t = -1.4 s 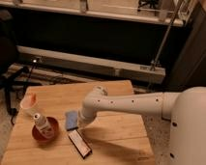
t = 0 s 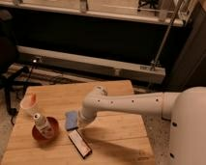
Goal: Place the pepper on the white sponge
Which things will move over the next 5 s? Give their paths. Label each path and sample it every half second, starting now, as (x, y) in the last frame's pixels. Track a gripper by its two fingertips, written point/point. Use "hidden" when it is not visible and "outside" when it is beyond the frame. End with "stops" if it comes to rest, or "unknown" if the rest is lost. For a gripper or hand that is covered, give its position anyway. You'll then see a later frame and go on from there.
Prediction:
robot's right gripper: (80, 126)/(77, 126) (80, 126)/(77, 126) (82, 116)/(80, 116) (82, 99)/(79, 99) (73, 85)/(71, 85) (62, 83)/(55, 85) (58, 82)/(39, 89) (54, 84)/(33, 91) (49, 88)/(27, 96) (45, 90)/(23, 98) (43, 92)/(22, 99)

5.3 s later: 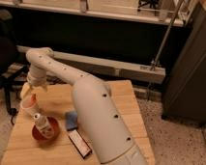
orange chili pepper: (33, 100) (34, 100) (34, 101) (34, 101) (34, 101) (33, 97) (46, 95) (62, 100) (66, 110) (67, 117) (67, 118)
robot's right gripper: (41, 93)/(22, 100) (38, 97)/(26, 101) (37, 97)/(26, 102) (36, 97)/(26, 101) (33, 99)/(31, 100) (33, 95)/(32, 96) (48, 88)/(47, 88) (68, 95)/(67, 95) (74, 107)/(73, 107) (73, 112)/(72, 112) (73, 112)/(72, 112)

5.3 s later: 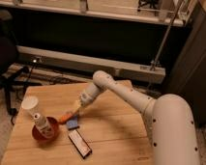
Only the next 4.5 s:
orange chili pepper: (66, 118) (69, 117) (71, 117) (73, 116) (72, 117) (71, 117) (72, 117) (73, 117) (73, 117) (74, 116)
robot's right gripper: (73, 113)/(72, 113) (76, 113)/(75, 113) (80, 112)/(79, 112) (81, 112)/(80, 112) (80, 113)/(80, 113) (79, 113)/(79, 113) (80, 113)/(79, 113) (82, 114)/(79, 113) (85, 113)/(79, 112) (85, 113)/(79, 111)

